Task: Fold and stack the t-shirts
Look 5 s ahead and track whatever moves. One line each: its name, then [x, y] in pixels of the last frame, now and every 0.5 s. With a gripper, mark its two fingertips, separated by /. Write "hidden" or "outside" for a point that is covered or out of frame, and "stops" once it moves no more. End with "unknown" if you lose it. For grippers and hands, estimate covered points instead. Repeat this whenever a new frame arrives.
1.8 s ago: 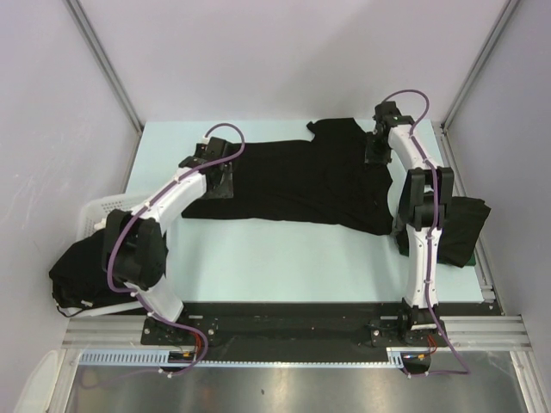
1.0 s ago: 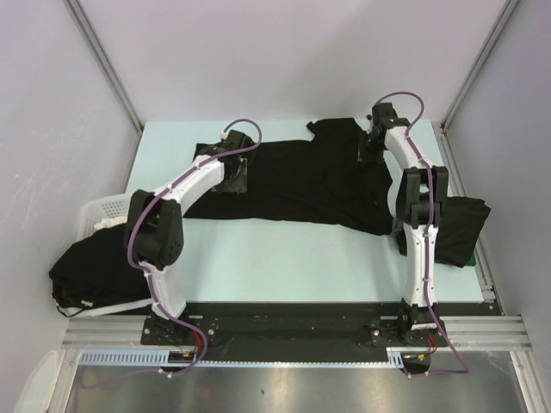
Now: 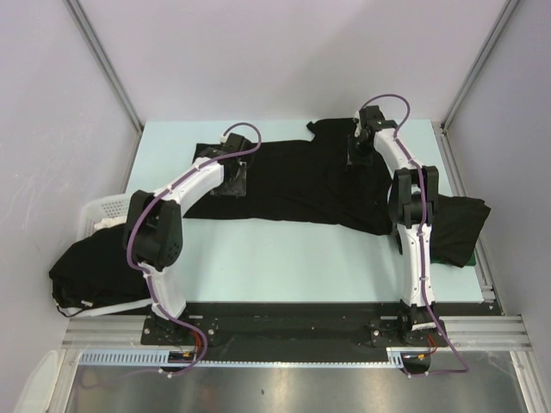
robot's right gripper: [347, 169]/[352, 170] [350, 169]/[356, 170] [349, 171]/[354, 171] [351, 171]/[351, 171] [352, 171]/[352, 171] [358, 167]/[358, 167] [366, 160]/[366, 160] [362, 154]/[362, 154] [363, 150]/[363, 150] [360, 146]/[362, 146] [362, 147]/[369, 148]

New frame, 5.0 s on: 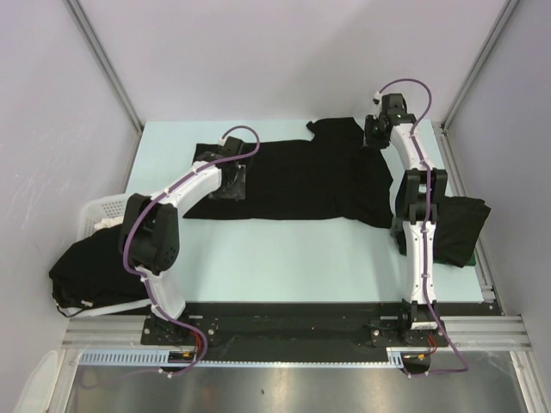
robot's right gripper: [362, 147]/[369, 148] [369, 154]/[377, 155] [370, 195]/[379, 195] [376, 192]/[387, 193] [382, 188]/[395, 190] [380, 187]/[392, 189] [383, 192]/[392, 194] [382, 195]/[388, 197] [384, 196]/[385, 196] [386, 194]/[386, 194] [388, 190]/[388, 190]

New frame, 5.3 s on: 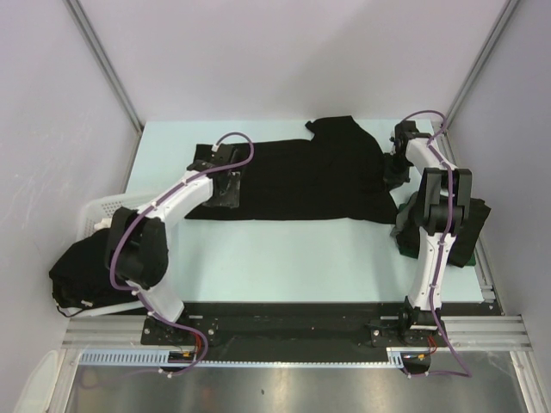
robot's left gripper: [214, 205]/[230, 205] [207, 201]/[222, 201] [211, 160]/[227, 159] [214, 160]/[229, 158] [214, 168]/[229, 166] [218, 158]/[233, 156] [218, 186]/[229, 185] [217, 193]/[224, 192] [218, 204]/[218, 204] [221, 191]/[221, 191] [221, 202]/[221, 202]
robot's right gripper: [388, 190]/[388, 190] [387, 190]/[392, 191] [387, 140]/[397, 142] [348, 138]/[372, 138] [345, 116]/[368, 117] [346, 119]/[367, 122] [346, 124]/[369, 127] [349, 158]/[351, 158] [360, 188]/[360, 188] [362, 184]/[362, 184] [359, 169]/[359, 169]

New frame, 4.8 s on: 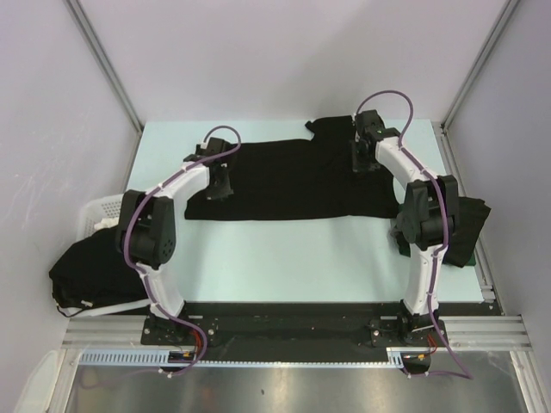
black t-shirt: [300, 176] [300, 176] [300, 176] [300, 176] [299, 176] [297, 179] [296, 183] stops
robot's left gripper: [222, 199]/[222, 199] [222, 203]/[222, 203] [223, 207]/[223, 207] [223, 207]/[223, 207] [223, 211]/[223, 211] [224, 216]/[224, 216] [222, 227]/[222, 227] [222, 231]/[222, 231] stops
robot's right gripper: [359, 173]/[359, 173] [361, 167]/[361, 167] [364, 160]/[364, 160] [366, 156]/[366, 156] [368, 152]/[368, 152] [370, 146]/[370, 146] [371, 144]/[371, 144] [369, 156]/[369, 156] [372, 183]/[372, 183] [363, 181]/[363, 181] [353, 177]/[353, 177]

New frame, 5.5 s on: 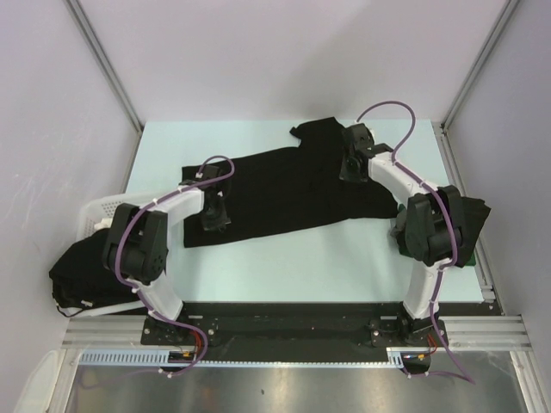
robot's right gripper: [348, 179]/[348, 179] [348, 188]/[348, 188] [353, 194]/[353, 194] [352, 197]/[352, 197] [352, 203]/[352, 203] [355, 208]/[355, 208] [355, 209]/[355, 209] [356, 214]/[356, 214] [358, 218]/[358, 218] [363, 207]/[364, 207] [357, 164]/[366, 164]

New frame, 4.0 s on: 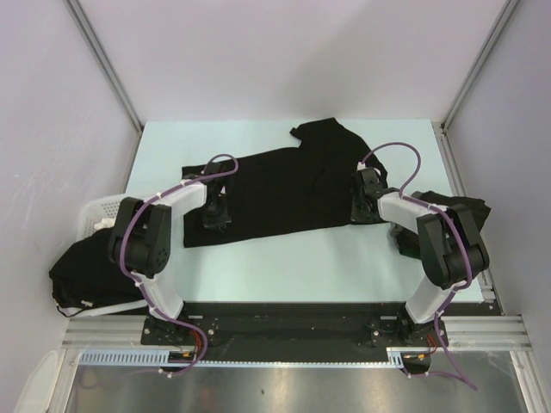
robot's left gripper: [222, 232]/[222, 232] [222, 232]/[222, 232] [223, 230]/[229, 230] [227, 199]/[234, 198] [231, 204]/[239, 203] [237, 197]/[245, 197] [237, 199]/[246, 199] [237, 202]/[245, 201] [239, 200]/[248, 200] [244, 199]/[250, 198] [246, 199]/[246, 199]
robot's right gripper: [358, 218]/[358, 218] [363, 205]/[365, 206] [356, 161]/[366, 161] [341, 129]/[352, 129] [337, 121]/[348, 121] [348, 123]/[357, 125] [341, 123]/[350, 125] [338, 129]/[346, 131] [346, 128]/[356, 130] [360, 137]/[363, 137] [360, 146]/[360, 146]

